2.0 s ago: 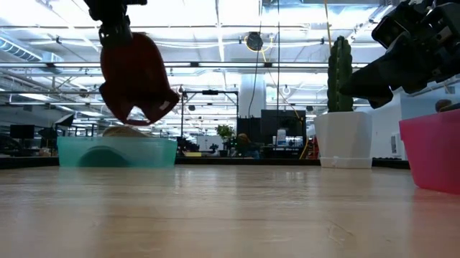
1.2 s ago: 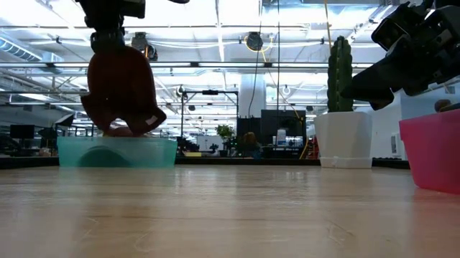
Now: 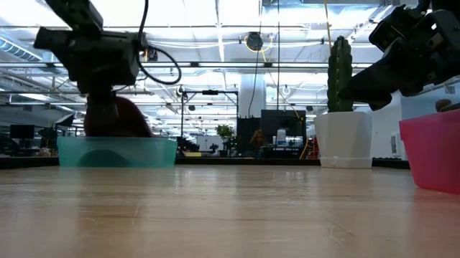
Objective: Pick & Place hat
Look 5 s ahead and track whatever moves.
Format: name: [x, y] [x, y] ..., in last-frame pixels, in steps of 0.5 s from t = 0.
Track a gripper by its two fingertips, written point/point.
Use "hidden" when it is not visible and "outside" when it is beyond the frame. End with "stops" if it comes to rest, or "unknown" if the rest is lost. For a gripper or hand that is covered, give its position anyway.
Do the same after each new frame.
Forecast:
dark red baseball cap: [118, 129] [117, 131] [119, 134] [120, 135] [120, 135] [120, 138] [121, 141] stops
robot's left gripper: [111, 101]/[112, 105] [107, 106]/[108, 110] [112, 98]/[115, 117] [147, 68]/[152, 81] [139, 94]/[144, 96] [125, 134]/[126, 134] [119, 142]/[120, 143] [138, 132]/[138, 132] [125, 118]/[126, 118] [109, 151]/[109, 151] [111, 151]/[111, 151]
robot's right gripper: [349, 85]/[341, 94] [349, 86]/[342, 95] [350, 86]/[342, 96] [350, 88]/[343, 97] [350, 88]/[343, 97] [351, 89]/[344, 98] [349, 92]/[344, 100] stops

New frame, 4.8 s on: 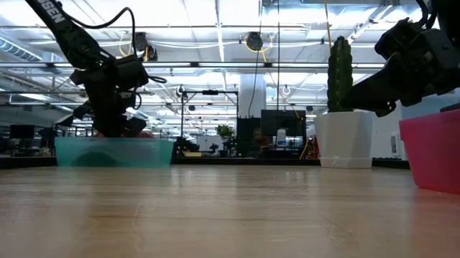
dark red baseball cap: hidden hidden hidden hidden hidden hidden hidden hidden hidden [52, 120] [110, 76]
robot's left gripper: [109, 152]/[110, 152] [121, 137]/[124, 138] [172, 89]/[176, 87] [201, 49]/[201, 44] [151, 27]/[149, 22] outside outside outside outside [38, 98]/[38, 98] [114, 62]/[114, 62]
robot's right gripper: [348, 93]/[343, 101] [349, 96]/[344, 103] [340, 95]/[337, 100] [337, 95]/[334, 99] [340, 92]/[336, 98] [343, 89]/[337, 95] [343, 88]/[336, 94] [345, 87]/[338, 94] [346, 92]/[339, 98] [346, 92]/[339, 99] [350, 101]/[343, 107]

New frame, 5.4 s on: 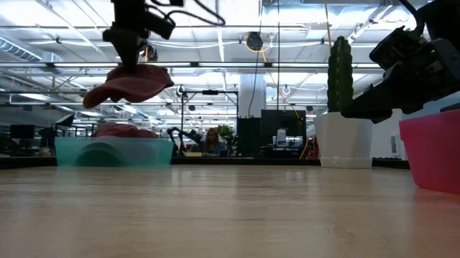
dark red baseball cap: [131, 85] [114, 104] [116, 132] [120, 134] [121, 134] [121, 133] [122, 136] [124, 137] [128, 129] [132, 120] [134, 128]
robot's left gripper: [129, 74]/[129, 74] [112, 95]/[111, 95] [117, 124]/[117, 124] [138, 130]/[138, 130] [134, 128]/[134, 132] [129, 114]/[128, 124] [122, 127]/[127, 130] [117, 143]/[119, 145] [117, 149]/[119, 150] [131, 105]/[133, 106] [131, 115]/[132, 115]
robot's right gripper: [353, 103]/[345, 110] [356, 113]/[349, 119] [352, 114]/[345, 119] [342, 118]/[338, 120] [341, 118]/[337, 120] [342, 120]/[338, 122] [344, 116]/[340, 120] stops

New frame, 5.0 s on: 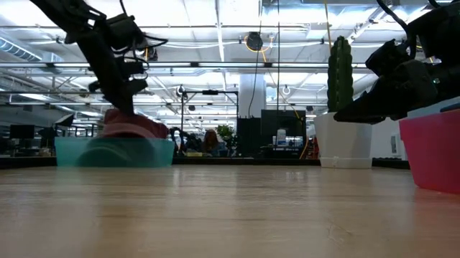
dark red baseball cap: [134, 128] [128, 138] [122, 135] [122, 138] [126, 140] [129, 138] [131, 137] stops
robot's left gripper: [131, 115]/[132, 115] [141, 136]/[142, 137] [126, 126]/[127, 128] [103, 123]/[104, 124] [101, 140]/[102, 141] [102, 138]/[104, 139] [135, 99]/[136, 99] [168, 68]/[168, 66] [137, 73]/[137, 71] [123, 73]/[122, 70] [115, 67]/[114, 64]
robot's right gripper: [343, 114]/[339, 118] [343, 114]/[339, 118] [344, 116]/[340, 119] [344, 116]/[340, 120] [344, 117]/[340, 120] [344, 117]/[340, 120] [344, 117]/[340, 120] [338, 101]/[335, 106] [345, 81]/[340, 89] [361, 76]/[355, 85] [370, 60]/[362, 71]

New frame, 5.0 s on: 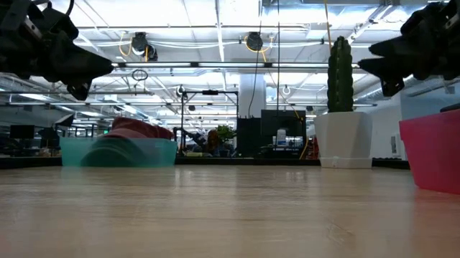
robot's left gripper: [115, 67]/[114, 64] [110, 56]/[108, 53] [107, 55]/[104, 52] [115, 56]/[112, 53] [114, 66]/[114, 66] stops
robot's right gripper: [370, 60]/[362, 71] [375, 55]/[365, 66] [371, 65]/[362, 74] [365, 68]/[361, 74] [363, 73]/[363, 73] [363, 74]/[363, 74] [363, 71]/[363, 71] stops

